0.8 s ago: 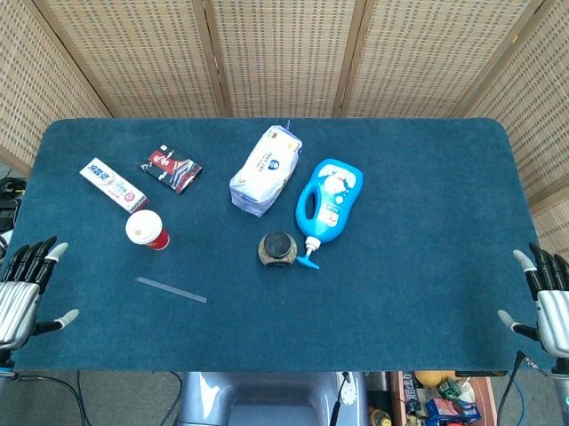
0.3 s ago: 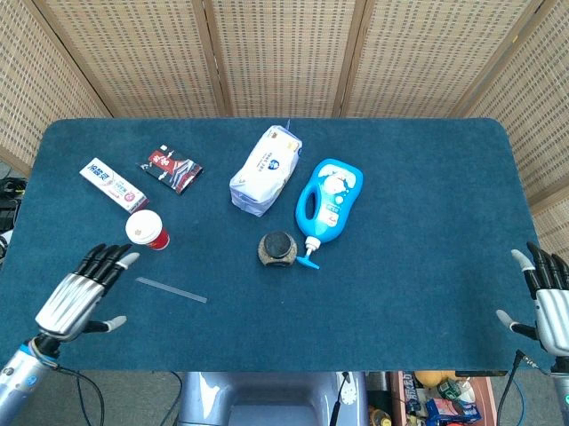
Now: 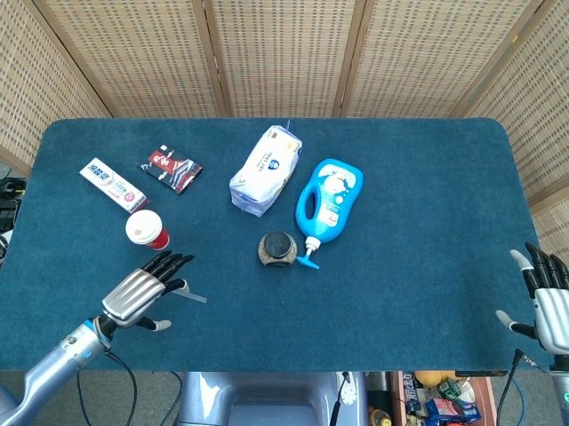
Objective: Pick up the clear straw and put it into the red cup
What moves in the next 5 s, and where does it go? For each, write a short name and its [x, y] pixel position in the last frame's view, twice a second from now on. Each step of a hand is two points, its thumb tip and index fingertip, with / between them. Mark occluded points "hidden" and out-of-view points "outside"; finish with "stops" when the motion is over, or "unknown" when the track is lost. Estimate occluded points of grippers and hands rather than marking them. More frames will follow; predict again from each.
clear straw: [172, 289] [172, 289] [172, 289] [172, 289] [173, 288] [174, 287] [174, 287] [174, 285] [182, 283] [177, 259] [129, 212]
left hand: [170, 323]/[187, 289] [182, 306]/[190, 289] [189, 302]/[193, 294] [196, 302]/[199, 296] [199, 301]/[202, 297] [202, 301]/[204, 297] [202, 301]/[204, 297] [202, 300]/[204, 296] [208, 299]/[210, 295] [199, 275]/[199, 270] [141, 224]/[138, 219]

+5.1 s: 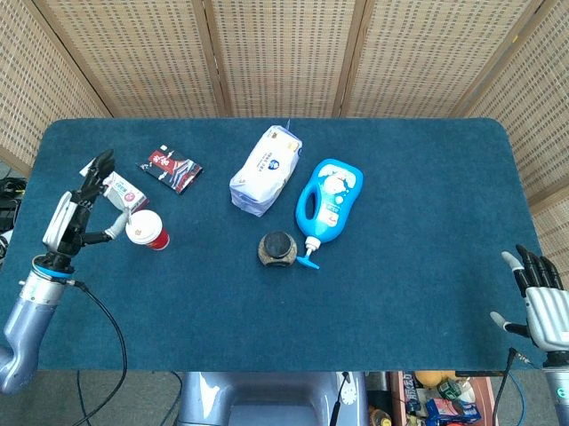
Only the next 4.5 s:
clear straw: [118, 201] [115, 205] [119, 206] [123, 209] [123, 212] [125, 217] [130, 221] [136, 228] [142, 236] [142, 236]
left hand: [127, 213]/[124, 208] [117, 208]/[113, 202] [118, 206]/[113, 200] [121, 209]/[117, 202] [120, 210]/[116, 205] [124, 214]/[120, 209] [127, 216]/[123, 210] [129, 221]/[122, 206] [121, 236]/[104, 180] [112, 265]/[92, 195]

